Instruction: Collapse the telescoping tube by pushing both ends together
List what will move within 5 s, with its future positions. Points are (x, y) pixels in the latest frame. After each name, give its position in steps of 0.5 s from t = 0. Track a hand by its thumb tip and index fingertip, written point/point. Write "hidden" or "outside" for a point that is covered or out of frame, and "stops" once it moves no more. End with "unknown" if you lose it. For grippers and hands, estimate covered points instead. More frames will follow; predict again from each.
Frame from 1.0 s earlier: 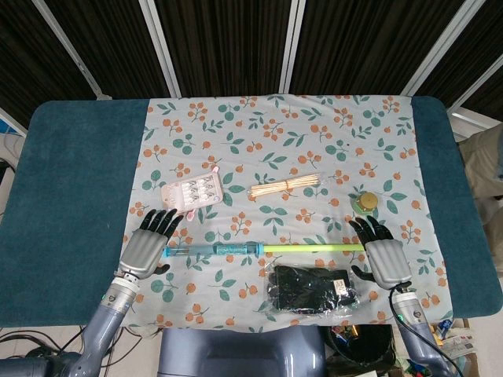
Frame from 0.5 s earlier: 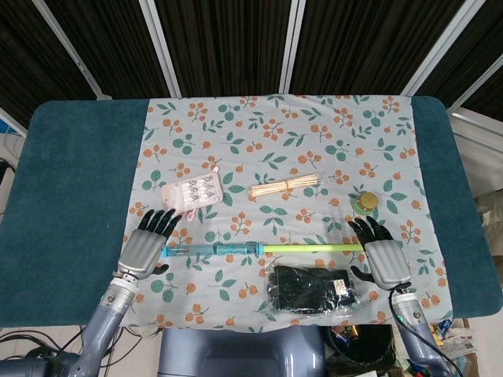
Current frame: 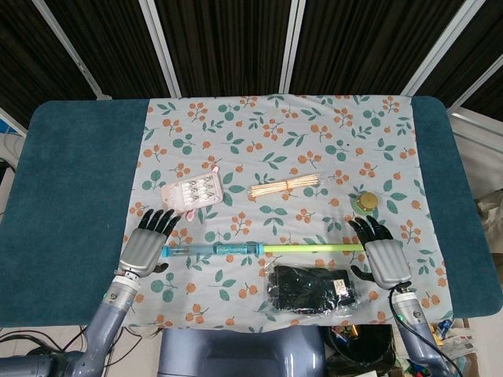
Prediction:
left hand: (167, 265)/(178, 218) (169, 262)/(176, 231) (171, 256)/(176, 237) (171, 254)/(175, 240) (169, 251)/(173, 237) (169, 249)/(174, 236) (167, 247)/(172, 234) stops
right hand: (351, 266)/(349, 221) (351, 265)/(350, 221) (351, 265)/(350, 221) (351, 264)/(349, 222) (344, 264)/(340, 230) (328, 259)/(324, 234) (329, 255)/(326, 235) (342, 253)/(340, 235) (351, 251)/(350, 235) (357, 251)/(357, 236) (361, 250)/(361, 239)

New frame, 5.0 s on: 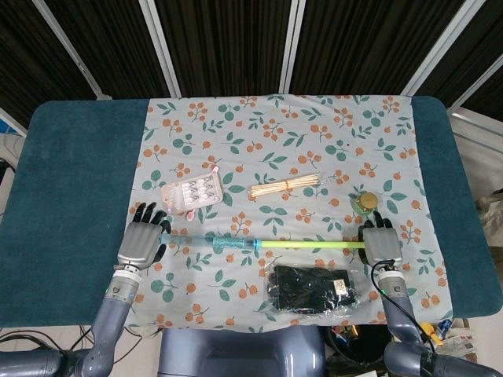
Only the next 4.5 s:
blue and green telescoping tube: (273, 244) (272, 242) (271, 241) (269, 241) (265, 242) (261, 243) (260, 245) (260, 246) stops
left hand: (164, 244)/(169, 232) (164, 244)/(168, 232) (166, 245)/(171, 232) (174, 246)/(178, 232) (181, 246)/(185, 232) (188, 246)/(192, 235) (194, 249)/(198, 237) (196, 252)/(200, 234) (188, 258)/(195, 216) (152, 265)/(158, 213)
right hand: (361, 250)/(361, 239) (360, 248)/(360, 238) (354, 246)/(354, 237) (343, 246)/(342, 236) (327, 247)/(326, 237) (314, 249)/(313, 239) (307, 249)/(305, 239) (307, 252)/(304, 237) (320, 258)/(313, 219) (359, 270)/(354, 219)

